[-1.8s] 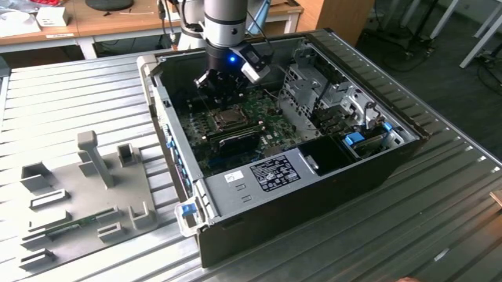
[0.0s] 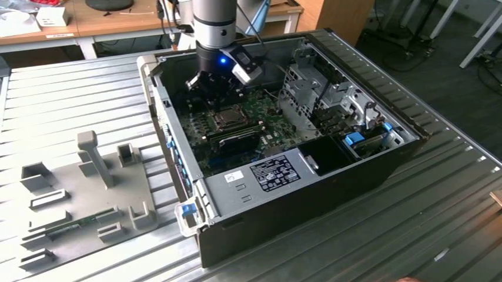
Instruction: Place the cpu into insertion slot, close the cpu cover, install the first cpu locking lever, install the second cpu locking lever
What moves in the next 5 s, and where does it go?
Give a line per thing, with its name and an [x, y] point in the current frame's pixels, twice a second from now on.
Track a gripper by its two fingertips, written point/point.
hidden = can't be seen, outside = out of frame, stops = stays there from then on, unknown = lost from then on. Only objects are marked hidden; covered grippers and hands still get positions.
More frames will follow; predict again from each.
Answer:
gripper: [218, 109]/[217, 109] [217, 109]/[217, 109] [217, 108]/[217, 108] [217, 105]/[217, 106] [217, 104]/[217, 104] [217, 104]/[217, 104] [215, 104]/[215, 105] [211, 106]/[210, 106] [207, 106]/[207, 107] stops

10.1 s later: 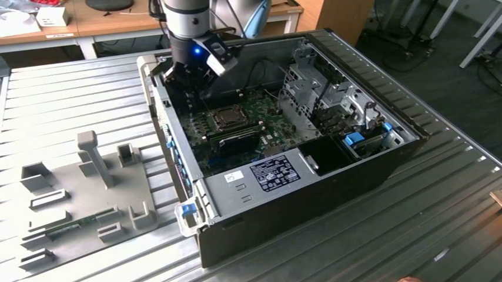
metal cpu locking lever: [206, 103] [206, 103] [206, 103] [206, 103] [206, 103] [206, 102] [206, 102] [209, 102] [212, 101] [216, 101] [219, 101]
gripper: [198, 102]/[198, 102] [196, 101]/[196, 101] [195, 99]/[195, 99] [195, 98]/[195, 99] [195, 98]/[194, 98] [195, 98]/[195, 98] [199, 97]/[199, 97] [202, 96]/[202, 96] [205, 95]/[205, 95] [208, 95]/[208, 95] [211, 94]/[211, 94]

